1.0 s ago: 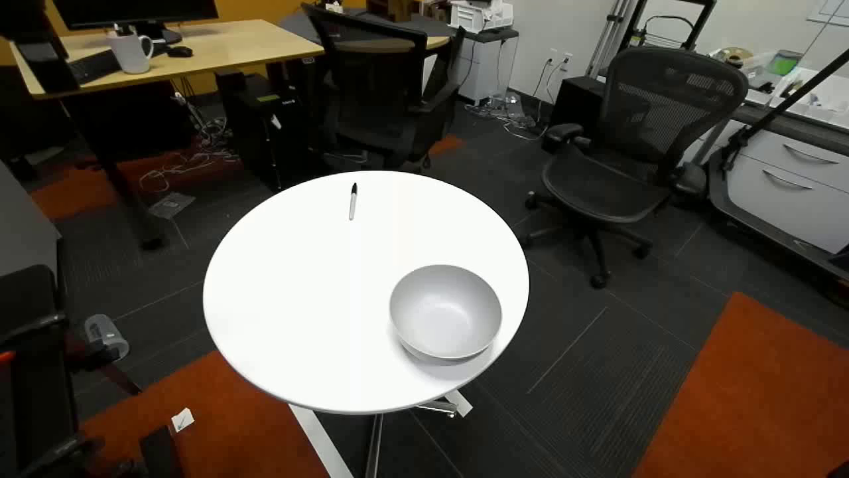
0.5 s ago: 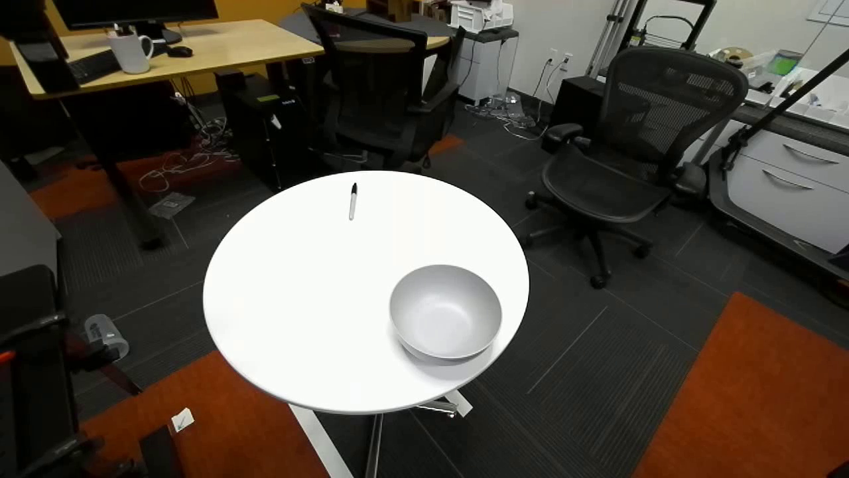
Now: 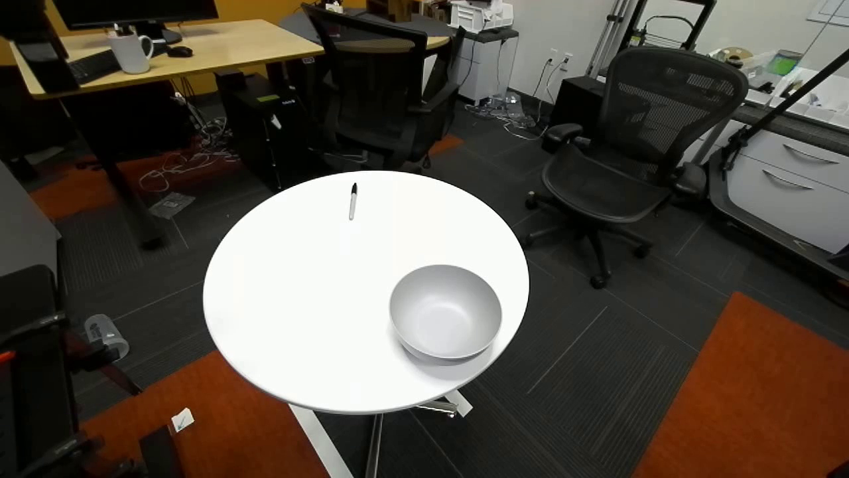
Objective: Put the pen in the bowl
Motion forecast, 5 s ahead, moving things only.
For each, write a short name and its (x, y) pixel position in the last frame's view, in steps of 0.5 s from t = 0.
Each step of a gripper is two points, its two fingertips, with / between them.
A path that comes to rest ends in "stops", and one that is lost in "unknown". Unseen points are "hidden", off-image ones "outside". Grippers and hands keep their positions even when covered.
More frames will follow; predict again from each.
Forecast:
black-capped marker pen: (353, 202) (353, 202) (353, 202) (353, 202) (353, 202) (353, 202) (353, 202) (353, 202) (358, 201) (377, 203) (398, 205)
gripper: (72, 87)/(59, 57) (199, 107)/(166, 88) (317, 142)/(268, 134) (346, 160)/(303, 157) (354, 175)/(312, 174) (361, 182)/(322, 182) (370, 190)/(333, 189) (370, 197)/(344, 196) (364, 197)/(358, 197) (386, 159)/(380, 158) (421, 136)/(415, 135)

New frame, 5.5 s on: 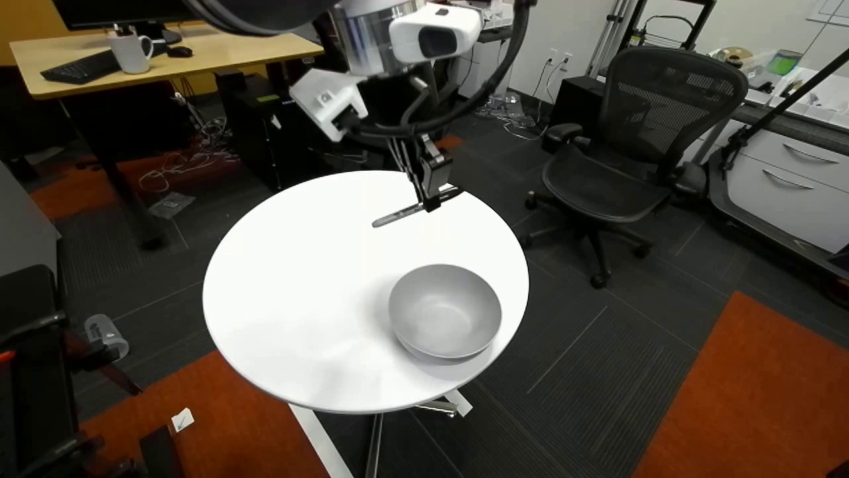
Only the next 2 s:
black-capped marker pen: (418, 207) (424, 278) (435, 300) (437, 309) (440, 319)
gripper: (434, 206)/(429, 202) (438, 282)/(435, 275) (444, 305)/(443, 298) (457, 293)/(455, 287) (464, 296)/(458, 269)

